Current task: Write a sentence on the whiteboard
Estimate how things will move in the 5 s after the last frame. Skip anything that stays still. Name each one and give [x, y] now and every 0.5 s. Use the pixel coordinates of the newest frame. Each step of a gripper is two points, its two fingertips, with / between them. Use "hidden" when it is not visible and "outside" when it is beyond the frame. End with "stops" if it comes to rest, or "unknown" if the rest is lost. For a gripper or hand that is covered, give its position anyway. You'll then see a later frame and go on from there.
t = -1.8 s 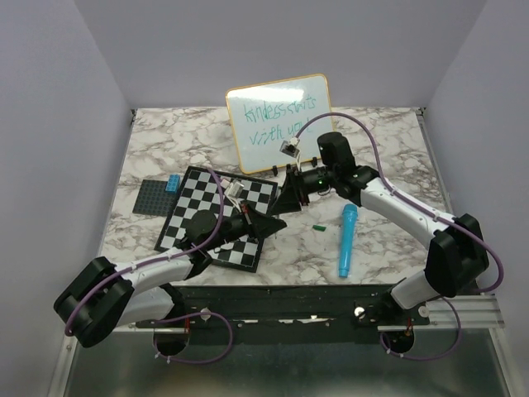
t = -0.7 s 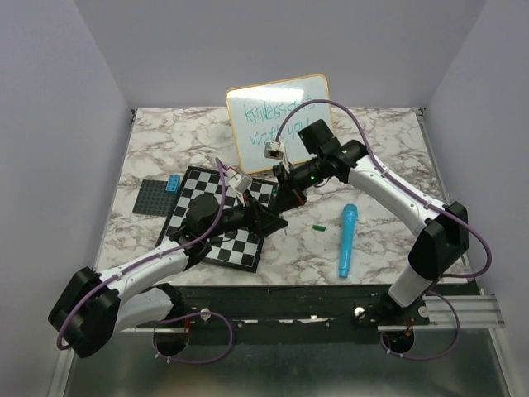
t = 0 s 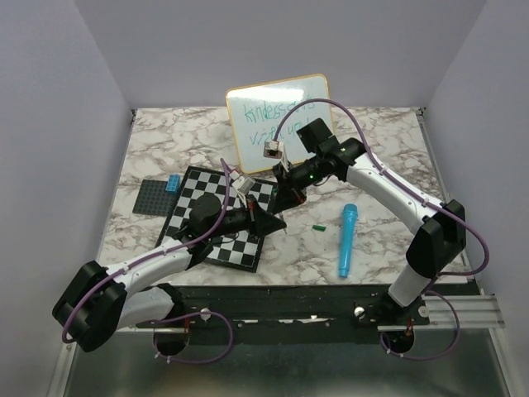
thin white marker pen: [279, 213] [289, 204] [298, 210] [298, 205] [298, 206] [334, 177] [361, 166] [374, 163] stops
robot's left gripper: [287, 224]/[287, 224] [272, 217]/[282, 229] [289, 204]/[300, 216] [299, 216]/[299, 216] [296, 215]/[296, 215] [268, 202]/[285, 213] [326, 209]/[331, 206] [309, 229]/[320, 222] [311, 229]/[322, 223] [314, 232]/[321, 228] [303, 232]/[309, 232]
robot's right gripper: [271, 211]/[272, 210] [284, 201]/[284, 199] [294, 201]/[294, 201] [293, 195]/[294, 195] [293, 200]/[293, 200] [333, 168]/[334, 168] [361, 159]/[362, 159] [376, 157]/[377, 157] stops

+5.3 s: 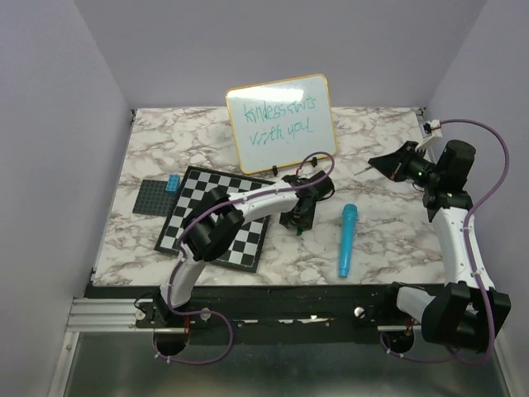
thin white marker pen: [372, 166] [369, 168] [369, 169] [368, 169] [368, 169] [368, 169] [366, 174] [349, 184] [335, 189] stops
robot's left gripper: [289, 227]/[302, 229] [289, 220]/[302, 227] [291, 231]/[304, 233] [292, 231]/[302, 233] [288, 229]/[295, 231] [292, 229]/[295, 231] [295, 231]/[295, 231] [301, 227]/[301, 227] stops
robot's right gripper: [372, 160]/[373, 160] [369, 161]/[370, 161] [368, 162]/[369, 162] [368, 163]/[368, 163] [368, 163]/[368, 163] [367, 163]/[368, 163] [365, 167]/[366, 167] [347, 180]/[348, 180] [324, 189]/[325, 190] [326, 188]/[327, 188] [330, 186]/[331, 187]

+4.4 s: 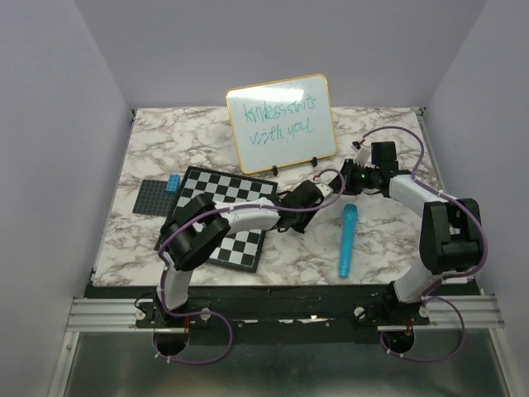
thin white marker pen: [331, 189] [332, 188] [332, 187] [332, 187] [330, 190] [326, 195] [323, 198] [319, 202] [315, 206] stops
robot's left gripper: [301, 225]/[304, 227] [300, 224]/[304, 227] [300, 222]/[304, 226] [299, 220]/[303, 223] [303, 220]/[303, 220] [302, 220]/[302, 220] [296, 224]/[296, 224] [292, 229]/[292, 229] [293, 230]/[293, 230] [294, 229]/[294, 229] [298, 228]/[298, 228]
robot's right gripper: [326, 189]/[327, 190] [330, 186]/[331, 187] [330, 187]/[331, 187] [330, 187]/[331, 188] [329, 188]/[330, 189] [326, 192]/[326, 193] [324, 191]/[325, 192] [318, 199]/[318, 199] [313, 200]/[314, 200] [311, 202]/[311, 202] [310, 203]/[311, 203]

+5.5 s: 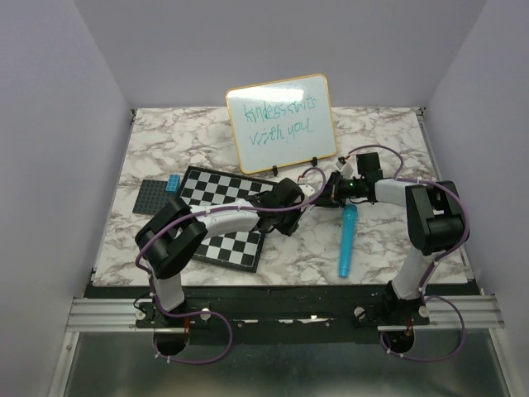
robot's left gripper: [296, 229]/[296, 229] [295, 228]/[295, 228] [296, 228]/[296, 228] [297, 227]/[297, 227] [297, 227]/[297, 227] [298, 224]/[298, 224] [299, 220]/[299, 220] [300, 216]/[301, 216] [297, 202]/[309, 207] [288, 216]/[300, 222] [296, 223]/[304, 226]

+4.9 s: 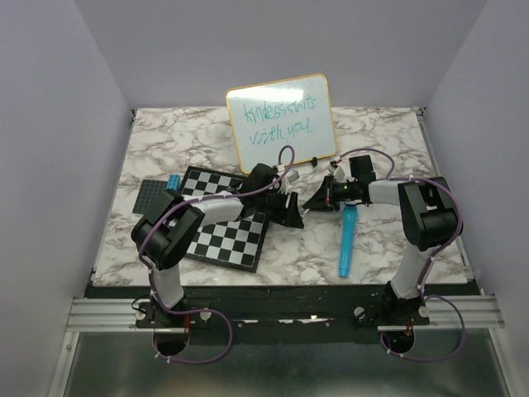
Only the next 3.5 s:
thin white marker pen: [308, 210] [308, 210] [302, 208] [298, 202] [300, 194] [299, 197] [303, 218] [309, 225]
green marker cap: hidden hidden hidden hidden hidden [292, 212] [295, 231] [303, 237]
robot's left gripper: [295, 222]/[304, 225] [302, 226]/[302, 226] [298, 222]/[298, 222] [295, 217]/[295, 217] [291, 209]/[291, 209] [290, 221]/[290, 221] [293, 229]/[296, 230] [272, 198]/[292, 207]
robot's right gripper: [304, 207]/[305, 208] [304, 208]/[304, 208] [297, 205]/[297, 205] [291, 200]/[291, 201] [284, 198]/[288, 200] [307, 188]/[313, 190] [331, 178]/[339, 174] [347, 193]/[360, 180]

